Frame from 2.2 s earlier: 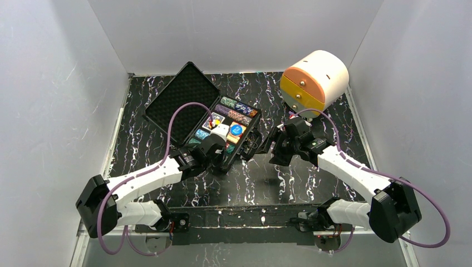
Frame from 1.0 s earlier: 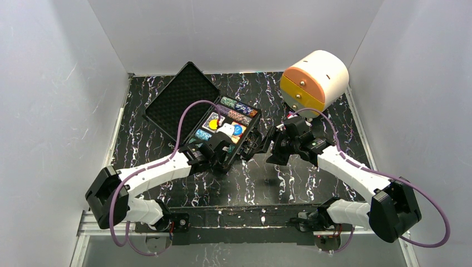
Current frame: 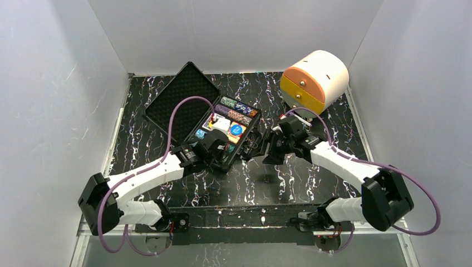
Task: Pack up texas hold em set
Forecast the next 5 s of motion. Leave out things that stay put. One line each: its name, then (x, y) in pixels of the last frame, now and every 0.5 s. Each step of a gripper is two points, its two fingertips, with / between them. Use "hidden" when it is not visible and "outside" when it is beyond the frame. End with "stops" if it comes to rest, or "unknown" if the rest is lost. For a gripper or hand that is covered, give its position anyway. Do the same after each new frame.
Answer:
robot's left gripper: (215, 150)/(220, 152) (199, 136)/(209, 137) (199, 138)/(209, 139) (199, 139)/(210, 140) (199, 139)/(210, 140) (195, 140)/(206, 141) (194, 141)/(205, 142) (193, 141)/(205, 142) (193, 141)/(205, 142) (193, 141)/(205, 142) (190, 137)/(210, 139)
robot's right gripper: (251, 155)/(262, 161) (231, 154)/(231, 154) (221, 153)/(222, 154) (221, 153)/(221, 153) (221, 154)/(221, 154) (216, 151)/(217, 151) (216, 154)/(217, 155) (217, 153)/(220, 154) (217, 155)/(217, 155) (217, 156)/(217, 156) (218, 149)/(219, 149)

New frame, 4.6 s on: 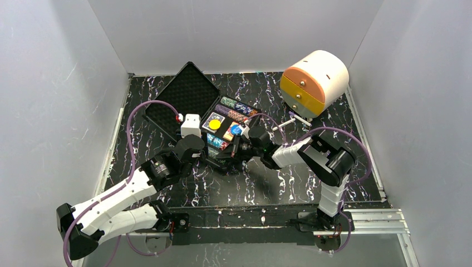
black poker set case: (204, 117) (204, 117) (204, 117) (204, 117) (205, 117) (211, 118) (221, 125) (223, 131) stops
robot's left gripper: (193, 141)/(205, 142) (190, 134)/(213, 136) (185, 95)/(210, 97) (147, 91)/(170, 90) (155, 97)/(159, 97) (168, 92)/(171, 93) (226, 117)/(244, 123) (248, 131)/(263, 136) (231, 131)/(242, 134) (234, 133)/(238, 134) (234, 133)/(238, 133)
robot's right gripper: (217, 156)/(217, 156) (221, 142)/(222, 143) (261, 129)/(269, 135) (271, 141)/(277, 146) (273, 143)/(277, 147) (274, 144)/(278, 147) (280, 142)/(284, 146) (279, 147)/(284, 150) (260, 148)/(266, 151) (254, 143)/(260, 147) (252, 140)/(257, 143)

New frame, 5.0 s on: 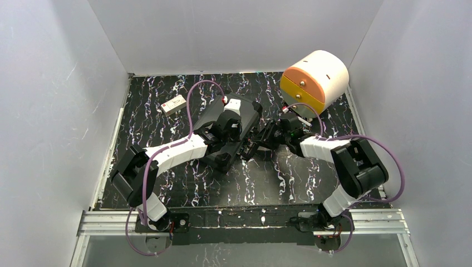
robot's right gripper: (253, 139)/(257, 142) (253, 142)/(260, 146) (249, 137)/(254, 142) (245, 131)/(252, 139) (244, 134)/(247, 138) (246, 138)/(247, 138) (245, 136)/(250, 143) (244, 128)/(249, 134) (243, 130)/(250, 138) (242, 128)/(248, 136) (242, 128)/(247, 133)

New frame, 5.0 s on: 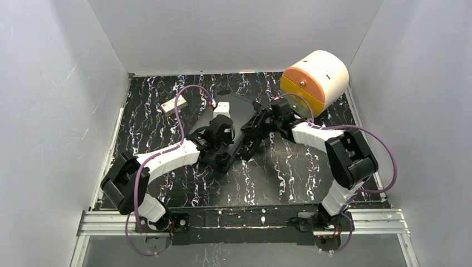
robot's left gripper: (227, 135)/(228, 135) (227, 135)/(228, 135) (218, 129)/(222, 130) (224, 125)/(228, 126) (229, 129)/(231, 130) (229, 129)/(230, 129) (229, 129)/(230, 129) (228, 129)/(230, 129) (228, 128)/(230, 129) (228, 128)/(230, 128) (220, 118)/(234, 120)
robot's right gripper: (241, 128)/(247, 133) (242, 124)/(251, 131) (249, 134)/(250, 135) (250, 136)/(254, 139) (250, 140)/(259, 146) (247, 137)/(257, 145) (243, 133)/(252, 141) (241, 134)/(246, 140) (242, 132)/(245, 135) (241, 129)/(247, 134) (251, 131)/(256, 134)

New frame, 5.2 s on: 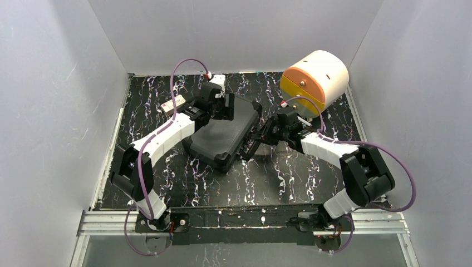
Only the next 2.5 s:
robot's left gripper: (214, 110)/(232, 113) (195, 116)/(214, 114) (203, 119)/(216, 119) (203, 119)/(215, 119) (201, 117)/(214, 116) (161, 97)/(186, 95)
robot's right gripper: (254, 137)/(255, 138) (251, 142)/(252, 142) (250, 143)/(250, 143) (249, 143)/(249, 143) (250, 140)/(253, 142) (286, 126)/(304, 131)

